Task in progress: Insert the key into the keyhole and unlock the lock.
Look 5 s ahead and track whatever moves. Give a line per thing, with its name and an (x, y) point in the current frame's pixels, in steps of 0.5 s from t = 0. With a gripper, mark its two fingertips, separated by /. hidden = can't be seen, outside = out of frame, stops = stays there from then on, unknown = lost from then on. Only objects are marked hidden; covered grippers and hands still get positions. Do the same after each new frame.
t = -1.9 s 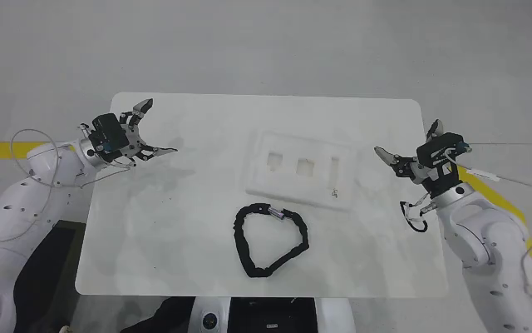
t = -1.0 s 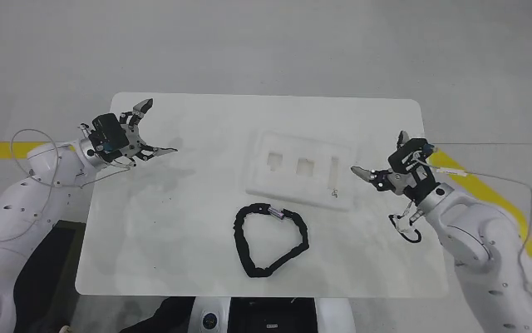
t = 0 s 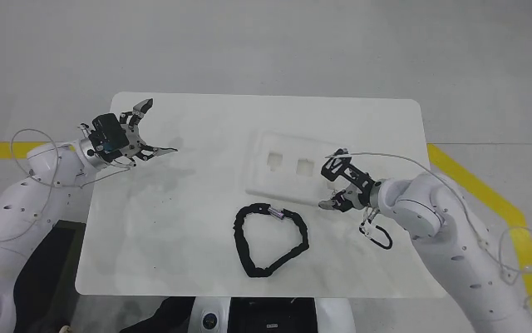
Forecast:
small metal key: (334, 194) (334, 194) (334, 194) (334, 194) hidden hidden hidden (339, 182) (332, 189) stops
robot's left gripper: (151, 99)/(177, 153) (151, 99)/(177, 153) (151, 99)/(177, 153) (151, 99)/(177, 153) (151, 99)/(177, 153) (151, 99)/(177, 153) (151, 99)/(177, 153) (151, 99)/(177, 153) (151, 99)/(177, 153) (151, 99)/(177, 153) (171, 107)/(190, 162)
robot's right gripper: (318, 208)/(348, 171) (317, 209)/(348, 172) (311, 217)/(343, 180) (310, 211)/(343, 184) (320, 200)/(340, 189) (333, 193)/(340, 190) (343, 188)/(344, 187) (338, 182)/(338, 181) (332, 190)/(332, 190) stops

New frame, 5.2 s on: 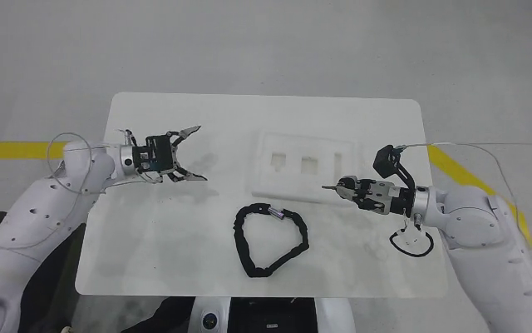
robot's left gripper: (200, 125)/(206, 182) (246, 181)/(226, 233) (268, 188)/(246, 239) (276, 189)/(255, 239) (278, 195)/(257, 244) (285, 200)/(261, 247) (283, 199)/(261, 242) (280, 201)/(264, 236) (280, 201)/(268, 229) (281, 202)/(271, 225) (277, 209)/(276, 213)

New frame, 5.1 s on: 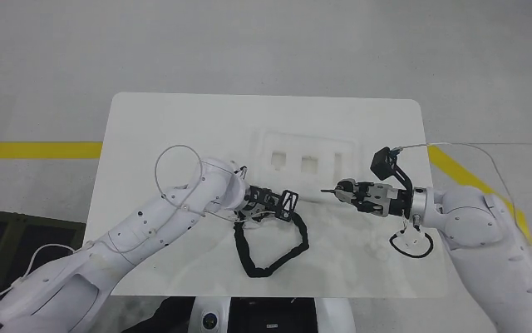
small metal key: (331, 191) (316, 198) (302, 204) (295, 201) (290, 197) (287, 196) (284, 196) (286, 196) (289, 195) (288, 197) (289, 193)
black chain lock: (269, 238) (269, 234) (269, 229) (269, 228) stops
robot's left gripper: (277, 209)/(276, 211) (278, 205)/(278, 207) (277, 191)/(277, 194) (278, 191)/(278, 194) (278, 191)/(278, 194) (278, 191)/(278, 194) (278, 191)/(278, 194) (278, 190)/(279, 193) (278, 190)/(278, 193) stops
robot's right gripper: (333, 192)/(333, 192) (329, 195)/(329, 194) (306, 207)/(306, 207) (293, 199)/(293, 199) (292, 195)/(292, 195) (290, 196)/(290, 195) (286, 198)/(287, 197) (288, 196)/(288, 196) (290, 196)/(291, 196) (290, 198)/(291, 197) (290, 192)/(290, 191)

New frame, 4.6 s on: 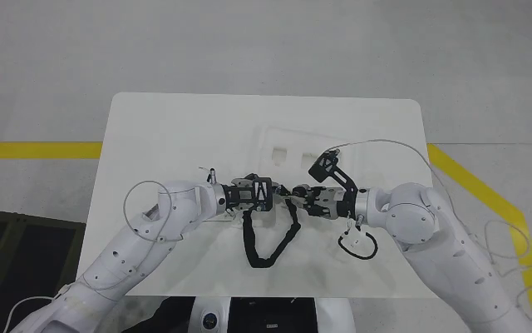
small metal key: (288, 197) (289, 191) (297, 190) (304, 188) (305, 188) (304, 188) (305, 189) (306, 190) (293, 200) (283, 203) (279, 200)
black chain lock: (269, 224) (269, 224) (269, 230) (269, 235) (269, 236) (269, 236) (267, 234) (265, 231) (263, 229) stops
robot's left gripper: (277, 185)/(277, 188) (277, 186)/(277, 189) (270, 201)/(270, 204) (272, 196)/(271, 211) (269, 192)/(268, 213) (267, 196)/(267, 209) (273, 199)/(273, 206) (266, 192)/(267, 199) (261, 191)/(262, 199) stops
robot's right gripper: (289, 199)/(289, 198) (290, 192)/(290, 191) (301, 189)/(301, 188) (307, 188)/(307, 187) (305, 188)/(306, 188) (304, 188)/(304, 188) (307, 188)/(307, 188) (308, 190)/(308, 189) (295, 202)/(295, 201) (286, 205)/(286, 205) (280, 200)/(280, 200)

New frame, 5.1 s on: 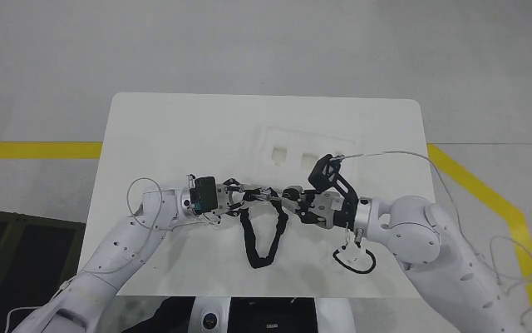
robot's right gripper: (279, 200)/(279, 200) (278, 199)/(279, 199) (279, 197)/(279, 196) (276, 194)/(276, 193) (270, 195)/(270, 194) (266, 210)/(284, 180) (286, 205)/(299, 184) (288, 194)/(288, 194) (283, 195)/(284, 194) (278, 199)/(283, 190) (291, 223)/(303, 177)

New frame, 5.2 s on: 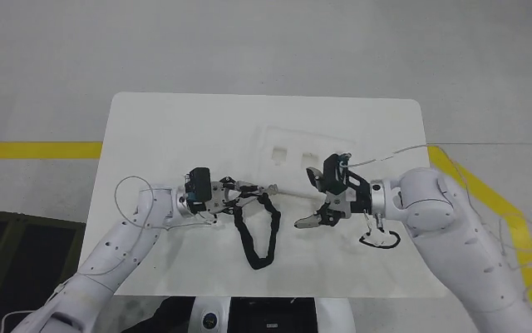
small metal key: (269, 190) (273, 191) (275, 192) (276, 197) (274, 200) (273, 202) (271, 203) (272, 201) stops
black chain lock: (257, 225) (259, 228) (261, 230) (262, 233) stops
robot's left gripper: (258, 187)/(259, 195) (263, 192)/(263, 199) (265, 193)/(266, 200) (266, 197)/(267, 204) stops
robot's right gripper: (297, 229)/(303, 177) (288, 233)/(286, 171) (287, 228)/(281, 168) (282, 208)/(279, 190) (278, 203)/(277, 195) (275, 208)/(274, 201) (273, 210)/(272, 202) (274, 212)/(271, 197) (288, 233)/(275, 173) (277, 217)/(272, 187) (271, 202)/(271, 201)

